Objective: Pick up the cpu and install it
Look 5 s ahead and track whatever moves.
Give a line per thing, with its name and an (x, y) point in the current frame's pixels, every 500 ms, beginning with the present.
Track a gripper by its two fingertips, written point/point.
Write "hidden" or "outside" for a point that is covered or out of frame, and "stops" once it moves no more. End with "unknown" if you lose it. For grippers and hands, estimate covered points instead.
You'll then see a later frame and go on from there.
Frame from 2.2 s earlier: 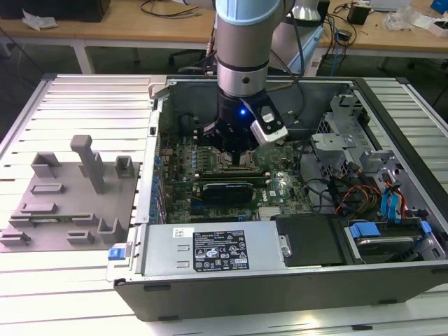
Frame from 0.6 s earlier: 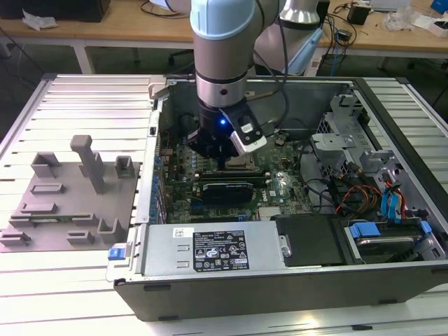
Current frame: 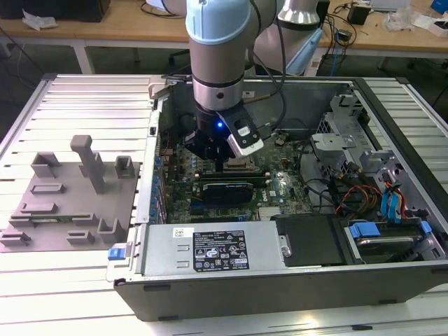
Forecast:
gripper: (219, 169)/(219, 169) (219, 170)/(219, 170) (219, 170)/(219, 170) (219, 169)/(219, 169) (219, 167)/(219, 167) (219, 166)/(219, 166) (219, 165)/(219, 165) (220, 163)/(219, 163) (221, 160)/(220, 160) (221, 156)/(221, 156) (222, 153)/(221, 153)

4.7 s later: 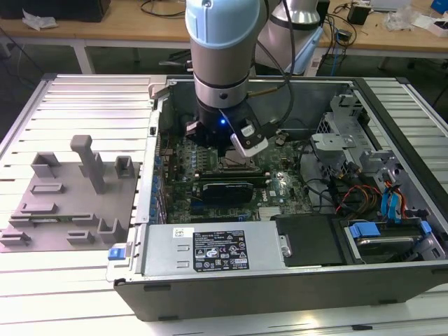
gripper: (221, 154)/(221, 154) (222, 152)/(222, 152) (228, 152)/(228, 152) (231, 153)/(230, 153) (230, 157)/(230, 157) (231, 158)/(231, 158) (231, 159)/(231, 159) (231, 162)/(230, 162) (229, 164)/(228, 164) (226, 166)/(226, 166) (224, 168)/(224, 168)

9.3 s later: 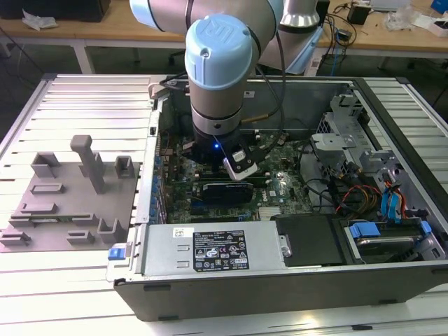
gripper: (215, 169)/(215, 169) (215, 169)/(215, 169) (216, 167)/(215, 167) (218, 165)/(217, 165) (223, 164)/(222, 164) (229, 165)/(229, 165) (235, 163)/(234, 163) (234, 159)/(234, 159) (234, 157)/(234, 157) (235, 155)/(235, 155) (236, 153)/(236, 153)

